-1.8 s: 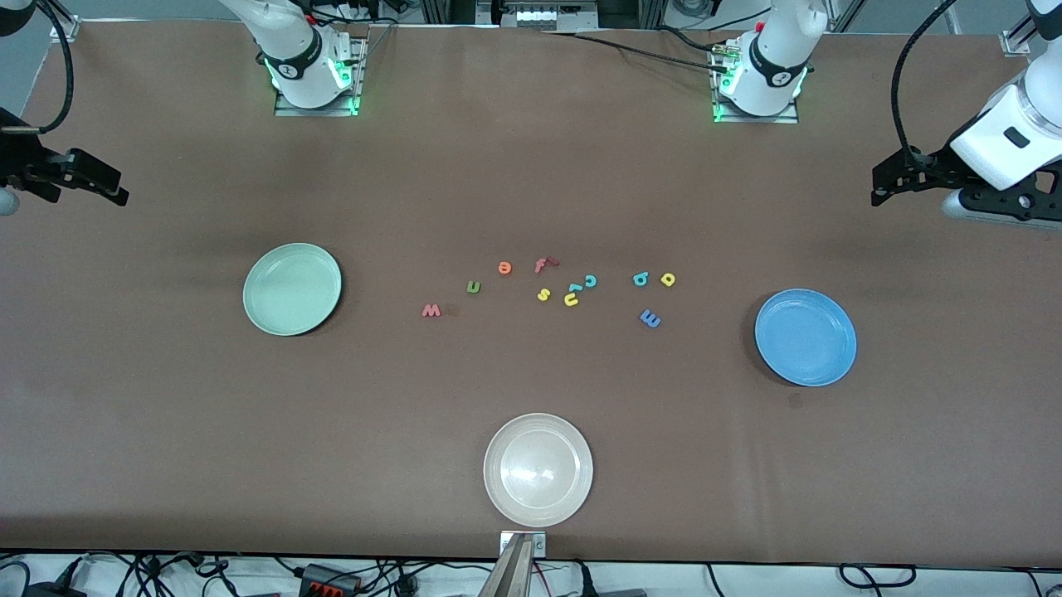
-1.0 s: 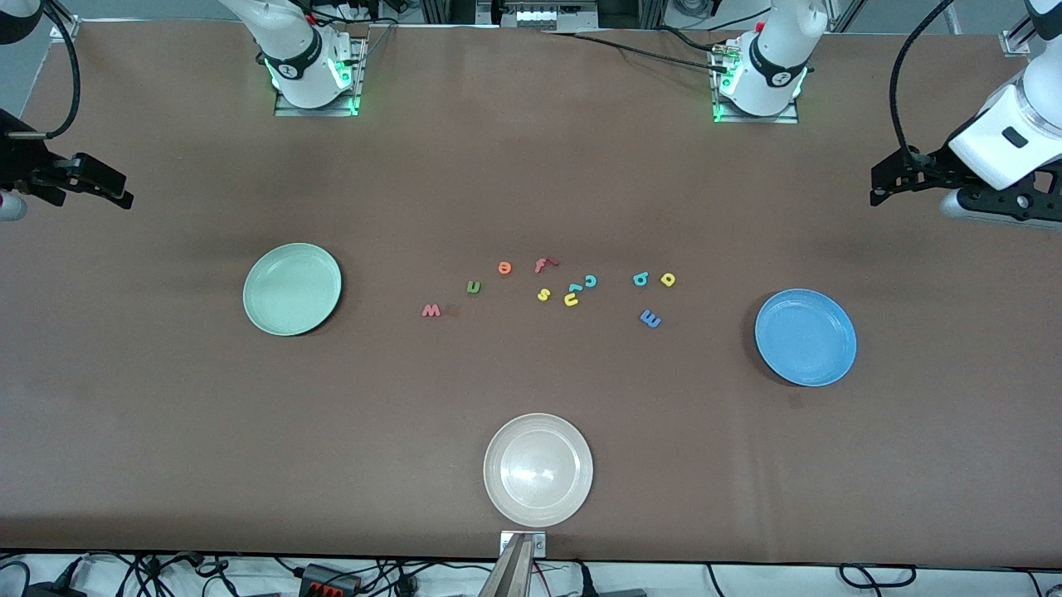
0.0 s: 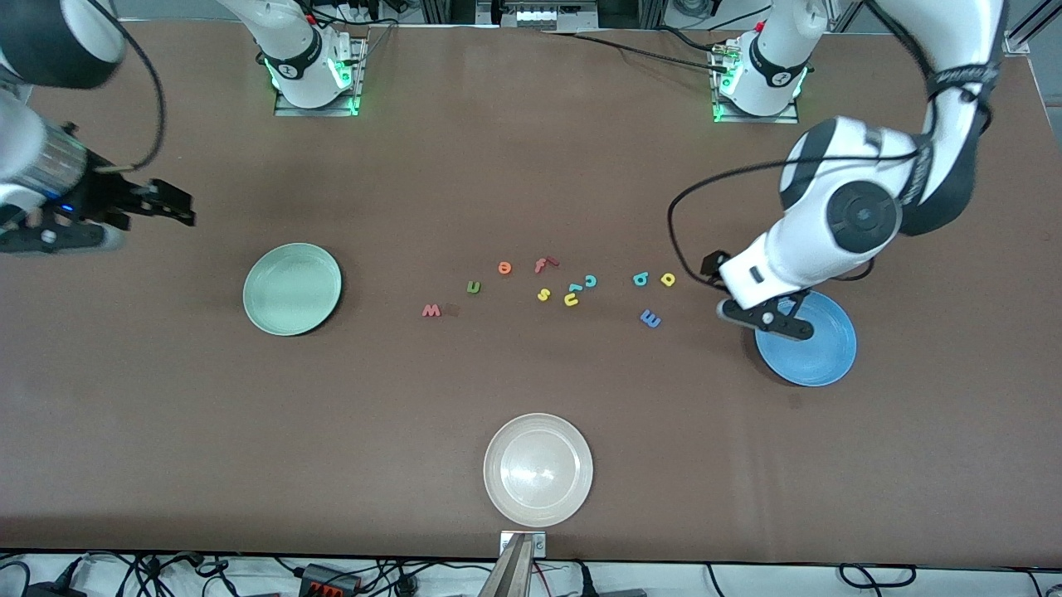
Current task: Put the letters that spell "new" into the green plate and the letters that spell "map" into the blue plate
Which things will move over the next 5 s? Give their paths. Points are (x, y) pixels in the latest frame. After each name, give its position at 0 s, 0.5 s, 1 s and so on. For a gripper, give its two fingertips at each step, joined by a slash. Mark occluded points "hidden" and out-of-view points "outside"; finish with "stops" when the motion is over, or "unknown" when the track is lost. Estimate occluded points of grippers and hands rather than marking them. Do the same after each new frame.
robot's left gripper: (716, 278)/(767, 293) (666, 315)/(708, 296) (637, 331)/(663, 303) (641, 329)/(659, 310) (644, 326)/(651, 317) (692, 323)/(703, 317) (792, 322)/(805, 322) (777, 321)/(796, 324) (727, 304)/(772, 316) (643, 266)/(673, 298) (619, 253)/(632, 290)
robot's right gripper: (129, 224)/(188, 220) (251, 275)/(303, 263) (358, 283)/(406, 279) (424, 280)/(464, 282) (445, 283)/(477, 286) (458, 286)/(488, 288) (460, 287)/(484, 288) (466, 288)/(478, 289) (419, 297)/(431, 299) (322, 280)/(334, 282) (295, 279)/(307, 280)

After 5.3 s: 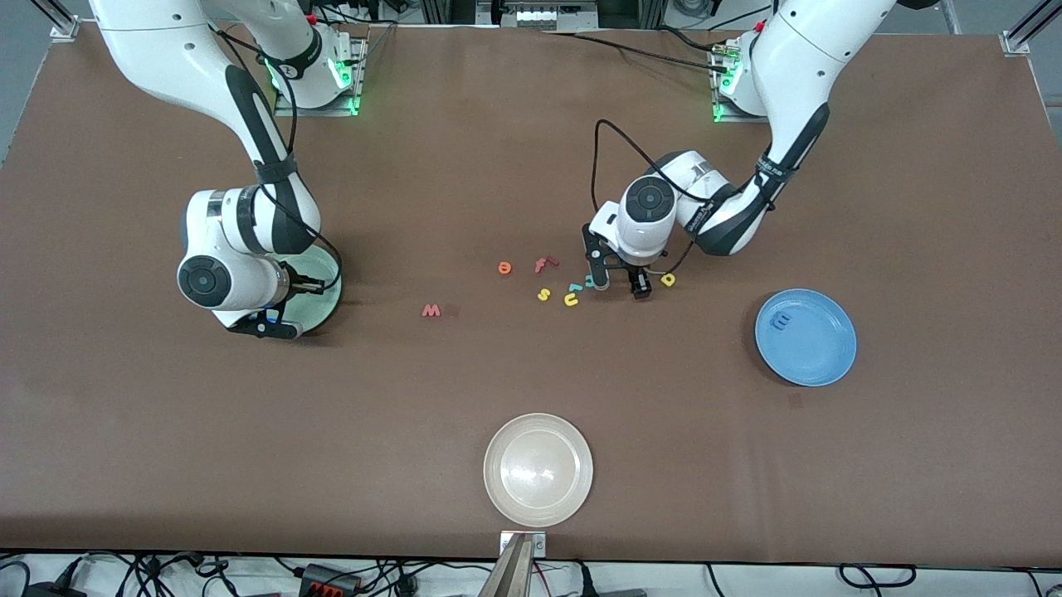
robot's left gripper: (626, 257)/(635, 290) (632, 267)/(637, 287) (634, 267)/(639, 288) (639, 275)/(641, 286) (683, 276)/(687, 288) (786, 297)/(798, 306) (795, 303)/(808, 308) (781, 297)/(818, 309) (689, 268)/(735, 276) (650, 267)/(692, 270) (653, 272)/(688, 274)
robot's right gripper: (294, 282)/(314, 285) (333, 279)/(377, 283) (427, 267)/(467, 268) (476, 263)/(510, 262) (484, 263)/(514, 263) (488, 262)/(514, 262) (488, 265)/(510, 266) (494, 268)/(512, 269) (489, 277)/(501, 277) (369, 300)/(383, 301) (290, 280)/(303, 280)

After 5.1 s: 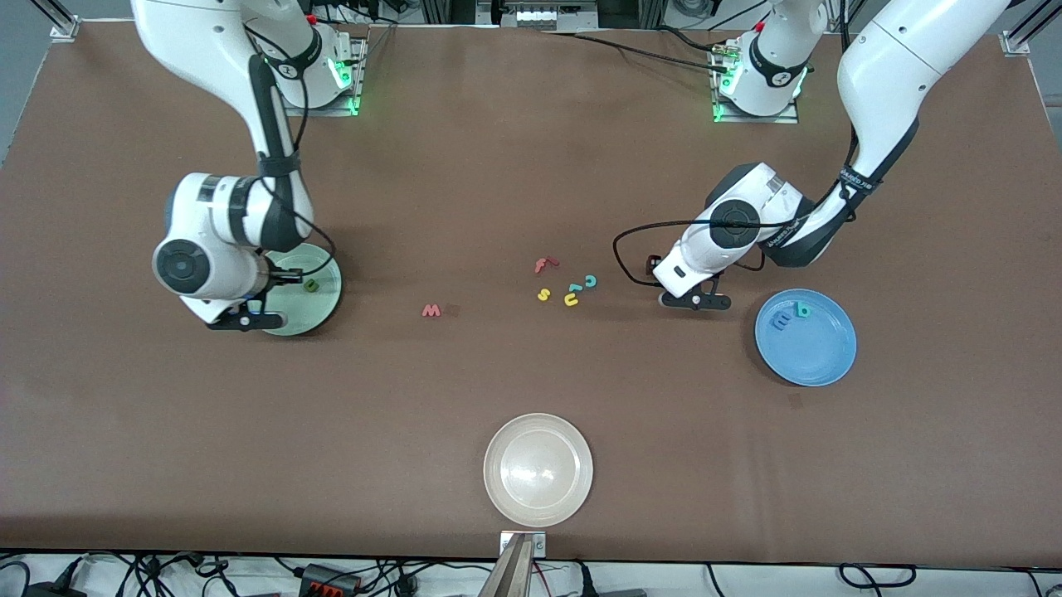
robot's left gripper: (657, 275)/(690, 276) (656, 279)/(681, 280) (661, 279)/(675, 280) (727, 295)/(742, 298) (809, 329)/(825, 336) (791, 322)/(832, 341) (830, 309)/(887, 325) (880, 272)/(950, 284) (894, 239)/(961, 239) (876, 224)/(942, 230) (873, 224)/(939, 231)
robot's right gripper: (272, 279)/(286, 279) (273, 287)/(286, 287) (266, 297)/(299, 296) (288, 331)/(335, 325) (354, 325)/(398, 316) (366, 318)/(409, 306) (406, 309)/(438, 280) (390, 334)/(407, 294) (407, 336)/(415, 295) (422, 335)/(426, 295) (427, 335)/(429, 304)

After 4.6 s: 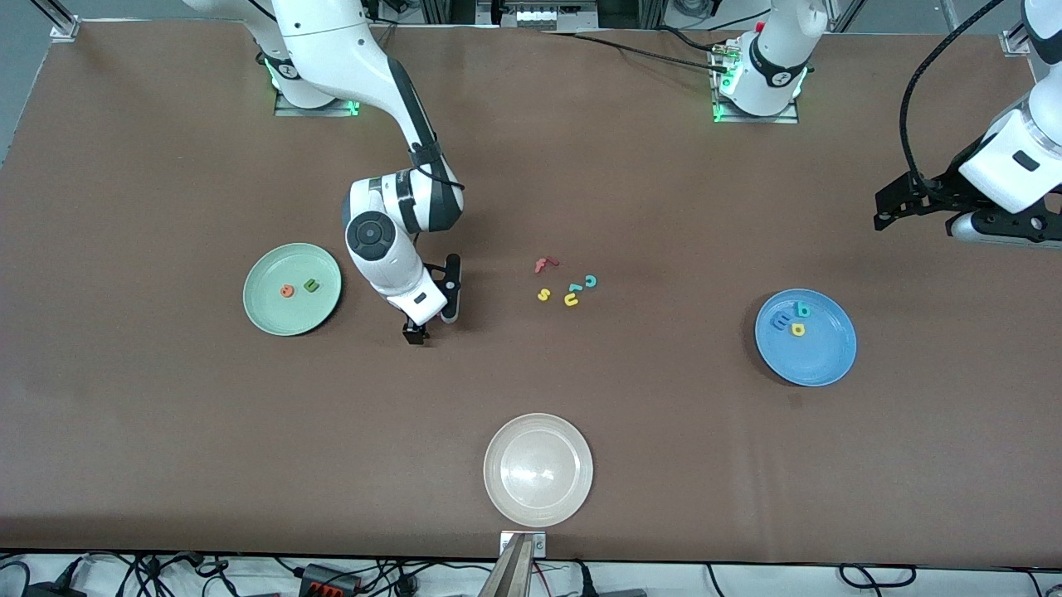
robot's right gripper: (423, 336)/(427, 297) (427, 333)/(430, 307) (425, 328)/(427, 314) (337, 317)/(341, 305) (294, 282)/(299, 270) (285, 274)/(291, 262) (278, 275)/(289, 254) (273, 289)/(293, 251) (268, 309)/(294, 272) (281, 326)/(321, 301) (273, 310)/(319, 306)

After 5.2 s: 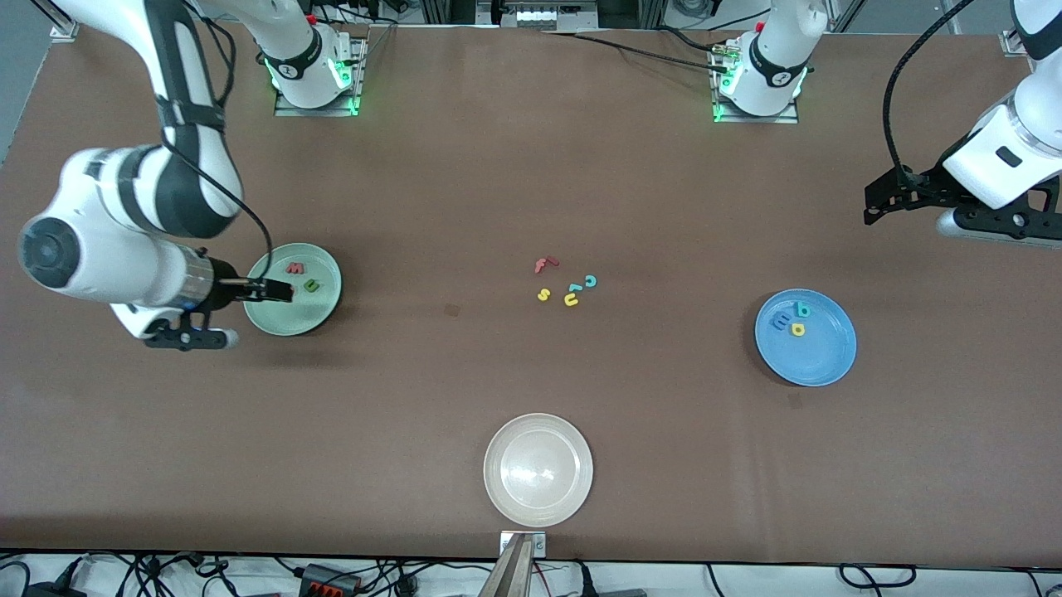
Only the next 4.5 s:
robot's right gripper: (241, 296)/(288, 297) (104, 284)/(169, 288) (50, 262)/(105, 271) (31, 247)/(95, 254) (49, 216)/(111, 222) (57, 201)/(120, 206) stops

